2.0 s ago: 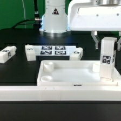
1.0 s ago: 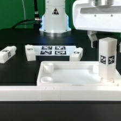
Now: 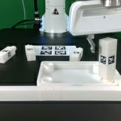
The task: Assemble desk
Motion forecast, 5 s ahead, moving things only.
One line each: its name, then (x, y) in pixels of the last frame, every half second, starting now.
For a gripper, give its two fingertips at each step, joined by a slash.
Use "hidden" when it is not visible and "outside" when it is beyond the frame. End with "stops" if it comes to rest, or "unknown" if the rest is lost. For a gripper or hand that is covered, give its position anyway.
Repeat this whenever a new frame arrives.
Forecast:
gripper: (98, 51)/outside (100, 52)/(116, 49) (103, 52)/(113, 50) (102, 51)/(114, 51) (103, 51)/(114, 52) (100, 50)/(119, 53) (96, 50)/outside (97, 52)/outside (101, 52)/(114, 50) (102, 52)/(113, 51) (103, 52)/(115, 52)

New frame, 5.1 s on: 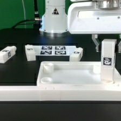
gripper: (103, 52)/(115, 52) (105, 51)/(115, 53) (108, 51)/(115, 53) (103, 50)/outside (100, 50)/outside (99, 52)/outside (99, 52)/outside (106, 52)/(116, 50) (104, 51)/(116, 51) (104, 51)/(115, 52) (105, 50)/(116, 53)

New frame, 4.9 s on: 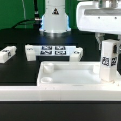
gripper: (105, 50)/(115, 52) (99, 50)/outside (99, 51)/outside (99, 52)/outside (104, 52)/(117, 50) (105, 51)/(116, 50) (104, 51)/(116, 52) (104, 50)/(115, 52) (100, 49)/(120, 52) (98, 48)/outside (100, 50)/outside

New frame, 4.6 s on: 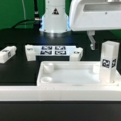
gripper: (98, 49)/outside (101, 51)/outside (103, 52)/(118, 49) (106, 51)/(115, 50) (105, 51)/(118, 51) (104, 50)/(116, 52) (99, 50)/outside (99, 51)/outside (102, 53)/outside (103, 54)/(120, 50) (108, 53)/(116, 51)

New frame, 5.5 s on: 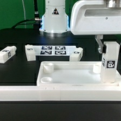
white desk leg: (110, 63) (104, 64) (102, 64) (101, 63) stops
white desk top: (77, 76) (73, 74) (71, 74) stops
gripper: (105, 52)/(117, 52) (101, 53)/(113, 54) (93, 52)/(109, 54) (83, 37)/(109, 38) (81, 36)/(107, 38) (67, 33)/(89, 34) (67, 34)/(89, 35) (62, 38)/(81, 40) (60, 40)/(79, 41) (60, 42)/(79, 44) (59, 43)/(78, 44)

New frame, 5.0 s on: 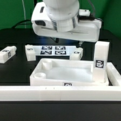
white desk leg: (76, 54) (76, 54) (76, 54) (76, 54) (76, 54) (76, 54) hidden hidden hidden hidden (61, 36)
gripper: (59, 43)/(78, 44) (59, 44)/(78, 46) (65, 47)/(84, 47) (65, 47)/(84, 48) (64, 50)/(83, 52) (64, 54)/(82, 55) (66, 57)/(79, 58) (68, 55)/(76, 56) (63, 39)/(71, 40) (60, 43)/(70, 43) (57, 37)/(67, 37)

